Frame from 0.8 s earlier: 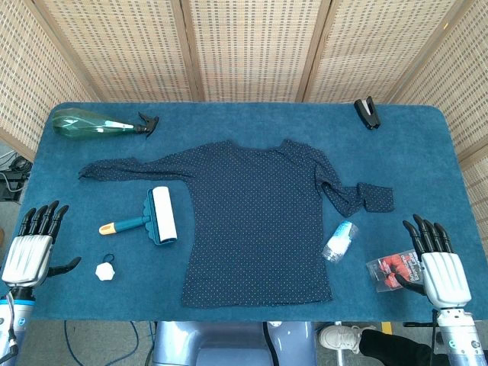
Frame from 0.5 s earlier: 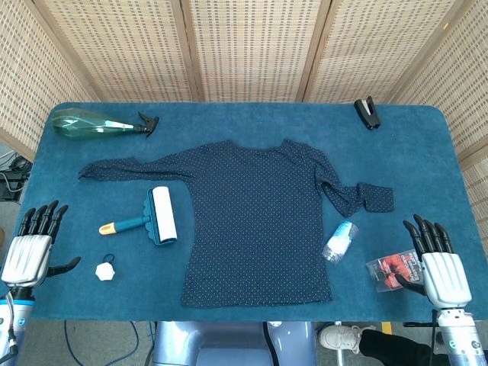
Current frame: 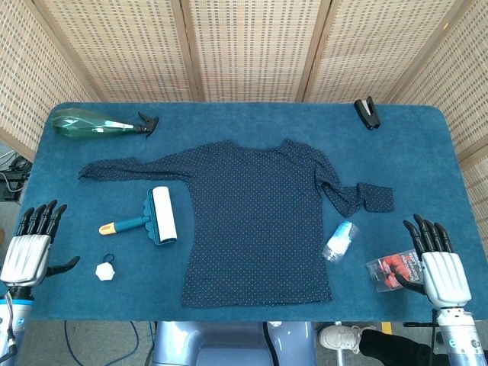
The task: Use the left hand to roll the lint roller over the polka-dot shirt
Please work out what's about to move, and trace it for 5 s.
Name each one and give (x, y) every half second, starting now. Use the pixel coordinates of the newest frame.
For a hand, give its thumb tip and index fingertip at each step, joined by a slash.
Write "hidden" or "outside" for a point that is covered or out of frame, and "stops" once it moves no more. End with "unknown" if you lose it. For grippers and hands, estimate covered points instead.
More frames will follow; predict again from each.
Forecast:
teal and white lint roller: (151, 218) (151, 218) (151, 218) (151, 218) (151, 218) (151, 218) (150, 218) (152, 208) (168, 201) (189, 199) (211, 203)
left robot hand: (79, 257)/(66, 204) (79, 254)/(65, 202) (89, 236)/(80, 203) (100, 222)/(97, 205) (116, 227)/(114, 210) (125, 231)/(123, 216) (127, 233)/(124, 219) (126, 219)/(126, 206) (141, 209)/(140, 198) (162, 206)/(162, 197) (185, 210)/(188, 201)
right robot hand: (396, 274)/(403, 221) (396, 275)/(404, 221) (397, 274)/(407, 220) (398, 274)/(408, 220) (398, 274)/(408, 220) (398, 273)/(410, 219) (399, 273)/(411, 219) (401, 272)/(414, 218) (407, 270)/(421, 216) (412, 267)/(427, 214) (412, 267)/(427, 214)

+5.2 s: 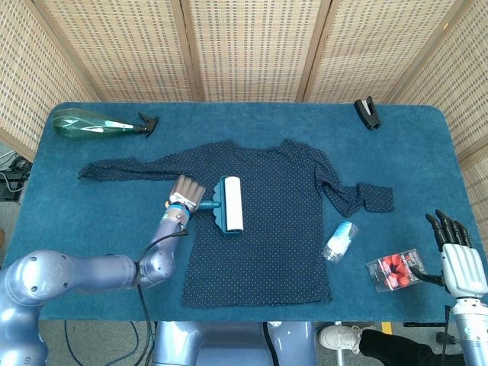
teal and white lint roller: (220, 205) (246, 210) (228, 207) (190, 200) (207, 203) (235, 207) (229, 208) (201, 205) (173, 203) (161, 207) (161, 207)
left robot hand: (194, 212)/(197, 203) (223, 217)/(226, 209) (207, 213)/(209, 204) (165, 208)/(169, 198) (184, 211)/(186, 201) (213, 214)/(216, 205) (207, 215)/(209, 206) (176, 213)/(179, 203) (145, 212)/(148, 201) (141, 218)/(152, 169) (111, 239)/(103, 185)
right robot hand: (411, 268)/(425, 214) (412, 267)/(427, 214) (409, 268)/(424, 215) (404, 271)/(416, 217) (403, 271)/(415, 218) (403, 271)/(415, 218) (404, 272)/(415, 218) (400, 274)/(410, 220) (393, 278)/(400, 223) (397, 274)/(408, 220) (408, 269)/(422, 215)

